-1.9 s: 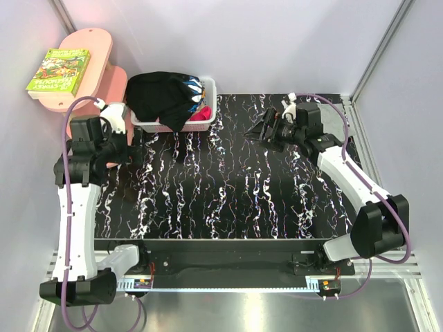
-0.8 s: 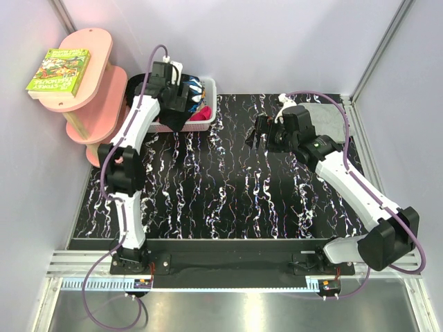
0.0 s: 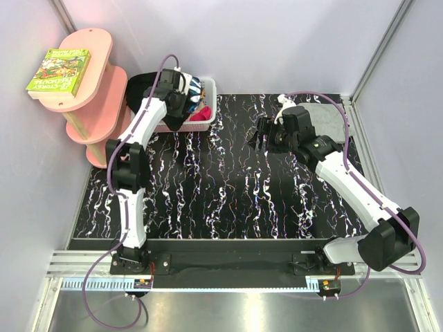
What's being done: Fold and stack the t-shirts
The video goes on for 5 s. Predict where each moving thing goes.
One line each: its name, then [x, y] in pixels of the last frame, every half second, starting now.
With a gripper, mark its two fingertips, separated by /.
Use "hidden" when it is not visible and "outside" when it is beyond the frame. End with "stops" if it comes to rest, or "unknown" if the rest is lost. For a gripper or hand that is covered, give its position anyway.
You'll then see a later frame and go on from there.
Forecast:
black t-shirt with daisy print: [165, 98] [139, 117] [191, 199] [200, 174] [204, 180] [206, 183] [206, 183] [207, 186] [236, 182] [249, 197] [249, 197]
robot's left gripper: [176, 113]/[176, 113] [152, 68]/[152, 68] [200, 128]/[200, 128] [220, 112]/[220, 112] [220, 105]/[232, 117] [185, 94]/[201, 104] [137, 155]/[149, 156] [134, 149]/[148, 151] [156, 158]/[167, 162] [186, 174]/[192, 179] [192, 181]/[197, 185]
robot's right gripper: [249, 143]/[266, 143] [250, 147]/[267, 148] [253, 146]/[269, 147] [231, 168]/[249, 164] [219, 180]/[239, 172] [221, 172]/[244, 165] [199, 182]/[219, 171] [222, 184]/[222, 184] [271, 160]/[271, 160] [281, 199]/[301, 200] [260, 179]/[281, 178]

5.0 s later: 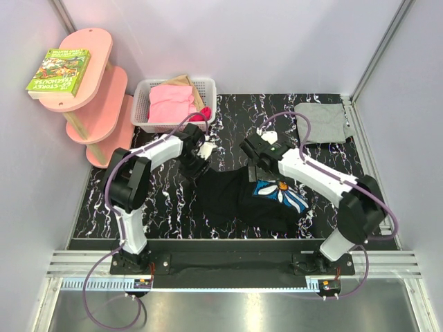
black t-shirt with daisy print: [249, 197] [249, 197] [248, 196] [241, 183] [224, 170] [209, 198] [205, 205] [201, 208] [202, 204] [217, 183] [231, 180]
robot's left gripper: [192, 181]/[198, 185] [197, 183]/[197, 183] [194, 179]/[194, 179] [191, 167]/[191, 167] [156, 132]/[156, 132] [142, 185]/[150, 191] [136, 166]/[154, 178] [144, 189]/[160, 196] [153, 197]/[153, 197] [137, 128]/[137, 128] [143, 177]/[143, 178]
robot's right gripper: [259, 178]/[280, 177] [254, 170]/[275, 170] [249, 173]/[264, 174] [258, 158]/[258, 158] [258, 170]/[258, 170] [252, 198]/[276, 196] [259, 182]/[281, 186] [248, 183]/[267, 190] [253, 190]/[253, 190] [265, 144]/[265, 144] [279, 198]/[293, 203]

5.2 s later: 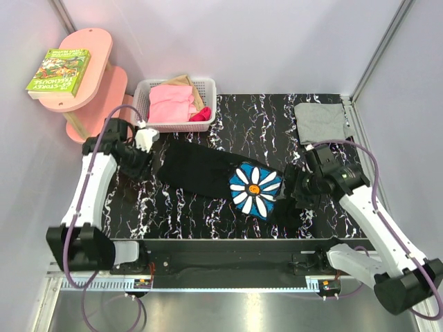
black t-shirt with daisy print: [235, 185] [235, 185] [235, 185] [235, 185] [236, 185] [234, 184] [218, 178] [223, 192] [222, 192] [223, 187] [225, 157]
robot's left gripper: [142, 174]/[150, 178] [160, 151]/[170, 155] [166, 143]/[177, 148] [168, 152]/[168, 152] [161, 155]/[175, 158] [174, 165]/[174, 165] [142, 133]/[142, 133] [139, 178]/[139, 178] [132, 179]/[132, 179] [132, 174]/[132, 174] [90, 142]/[90, 142]
robot's right gripper: [275, 197]/[295, 204] [276, 180]/[298, 185] [281, 187]/[305, 193] [286, 185]/[307, 193] [283, 182]/[304, 192] [281, 183]/[302, 193] [280, 183]/[301, 193] [283, 186]/[304, 195] [288, 183]/[299, 188] [291, 169]/[291, 169] [331, 153]/[331, 153]

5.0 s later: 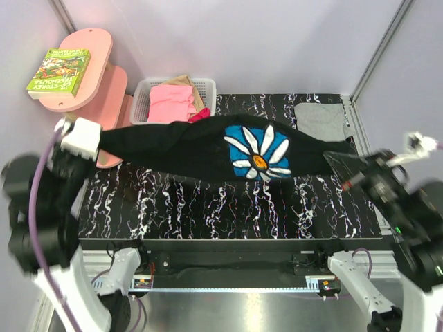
black t-shirt with daisy print: [225, 149] [224, 193] [222, 196] [225, 214] stops
robot's left gripper: [92, 139]/[92, 139] [90, 165]/[90, 165] [118, 153]/[118, 153] [129, 193]/[130, 193] [132, 191]/[132, 191] [131, 199]/[142, 204] [136, 194]/[147, 198] [145, 191]/[154, 194] [150, 189]/[150, 189] [149, 187]/[149, 187] [147, 186]/[147, 186]
robot's right gripper: [327, 150]/[327, 150] [324, 182]/[324, 182] [309, 172]/[309, 172] [285, 219]/[306, 231] [276, 190]/[296, 201] [263, 206]/[283, 214] [266, 210]/[287, 218] [267, 210]/[288, 218] [270, 208]/[291, 215] [274, 204]/[286, 207] [279, 196]/[279, 196]

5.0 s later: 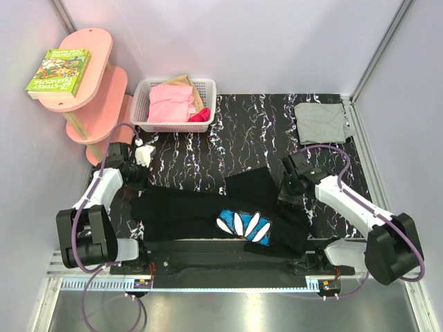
black t-shirt with daisy print: [225, 215] [227, 213] [225, 217] [224, 219] [224, 219] [219, 205] [226, 205] [223, 202] [220, 203] stops
robot's left gripper: [148, 187]/[148, 187] [135, 156]/[135, 156] [141, 183]/[150, 186] [139, 192]/[150, 196] [146, 195]/[146, 195] [130, 151]/[130, 151] [126, 171]/[126, 171] [74, 134]/[74, 134] [92, 154]/[92, 154] [129, 141]/[129, 141] [137, 163]/[137, 163]
robot's right gripper: [280, 202]/[280, 202] [289, 168]/[289, 168] [292, 192]/[292, 192] [291, 197]/[291, 197] [291, 198]/[291, 198] [296, 183]/[296, 183] [314, 174]/[314, 174] [345, 159]/[345, 159] [343, 163]/[343, 163] [304, 135]/[304, 135] [300, 149]/[300, 149]

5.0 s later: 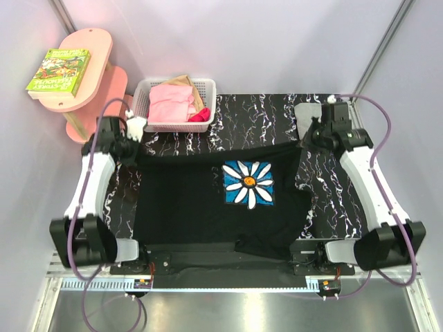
black t-shirt with daisy print: [220, 200] [221, 206] stops
robot's left gripper: [136, 159]/[136, 159] [144, 199]/[144, 199] [131, 174]/[143, 180] [157, 179]/[160, 180] [157, 180]/[160, 181] [155, 188]/[157, 190] [154, 186]/[156, 187] [152, 180]/[154, 182] [150, 180]/[153, 182] [157, 182]/[159, 183] [155, 185]/[157, 186]
robot's right gripper: [300, 145]/[300, 145] [289, 188]/[296, 192] [283, 161]/[296, 170] [273, 164]/[285, 171] [280, 165]/[295, 171] [281, 171]/[282, 171] [278, 165]/[279, 166] [269, 196]/[284, 203] [261, 189]/[274, 194] [256, 197]/[265, 200] [257, 195]/[268, 199]

